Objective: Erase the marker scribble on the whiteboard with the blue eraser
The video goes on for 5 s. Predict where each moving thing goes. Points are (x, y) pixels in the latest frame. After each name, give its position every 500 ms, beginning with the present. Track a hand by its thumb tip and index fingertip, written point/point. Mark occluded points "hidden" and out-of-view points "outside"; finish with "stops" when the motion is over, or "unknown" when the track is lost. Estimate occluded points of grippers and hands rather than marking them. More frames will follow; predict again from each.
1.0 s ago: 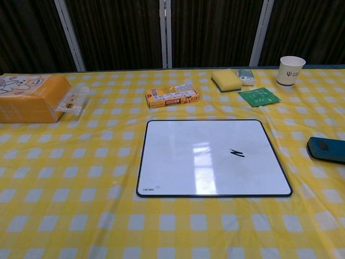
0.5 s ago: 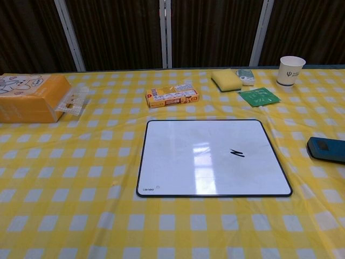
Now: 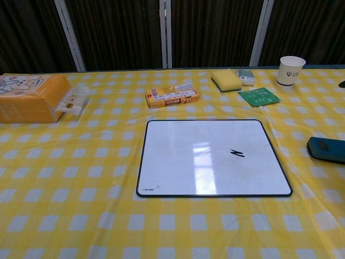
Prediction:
blue eraser: (334, 151) (334, 151) (334, 151) (334, 151) (334, 151) (334, 149) (330, 140) (298, 124) (237, 126) (213, 139) (221, 142)
five-fingered robot hand: (344, 135)/(339, 86) (318, 149)/(297, 114) (316, 155)/(302, 128) (325, 156)/(311, 128) (332, 160)/(320, 134) (332, 160)/(323, 139) (324, 149)/(319, 130) (295, 134)/(286, 110) (231, 136)/(227, 112) (207, 149)/(203, 125) (218, 152)/(212, 129)

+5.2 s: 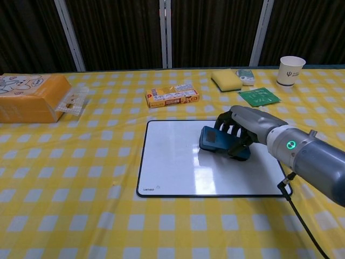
blue eraser: (225, 143) (226, 145) (199, 152) (241, 139) (228, 147) (226, 148) (234, 148) (233, 151) (265, 129) (300, 126) (303, 137)
five-fingered robot hand: (222, 154)/(215, 131) (223, 156)/(216, 133) (195, 162)/(190, 140) (237, 149)/(233, 128) (221, 156)/(219, 134) (221, 158)/(217, 136) (229, 158)/(224, 136) (230, 162)/(223, 138) (260, 138)/(255, 115) (293, 136)/(286, 113) (317, 145)/(303, 107)

